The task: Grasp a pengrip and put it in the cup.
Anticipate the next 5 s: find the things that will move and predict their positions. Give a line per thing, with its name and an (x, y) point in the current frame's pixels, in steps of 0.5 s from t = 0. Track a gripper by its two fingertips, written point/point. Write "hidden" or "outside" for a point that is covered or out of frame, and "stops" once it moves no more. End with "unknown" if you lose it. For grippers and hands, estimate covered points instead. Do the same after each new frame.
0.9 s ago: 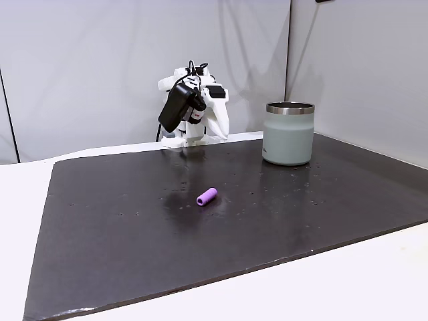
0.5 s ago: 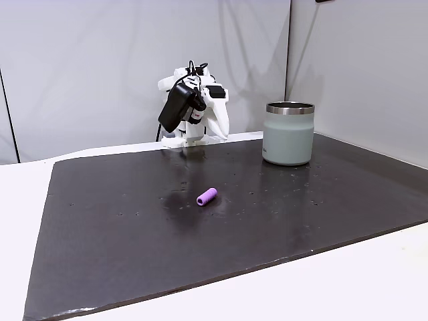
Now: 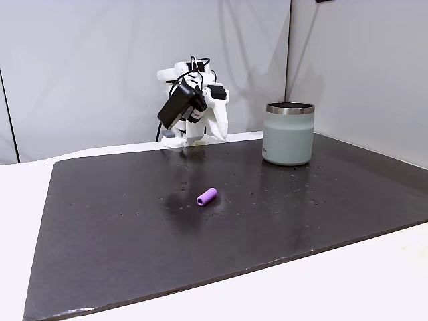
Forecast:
purple pen grip: (207, 197) (207, 197) (207, 197) (207, 197) (207, 197) (207, 197) (206, 197) (206, 197) (203, 196) (207, 180) (230, 135)
white robot gripper: (223, 142)/(225, 140) (223, 151)/(225, 150) (222, 163)/(224, 163) (223, 171)/(225, 170) (221, 172)/(226, 170) (209, 179)/(219, 177) (196, 188)/(211, 187) (195, 195)/(210, 195) (195, 198)/(207, 198) (202, 181)/(209, 182) (226, 137)/(232, 137)

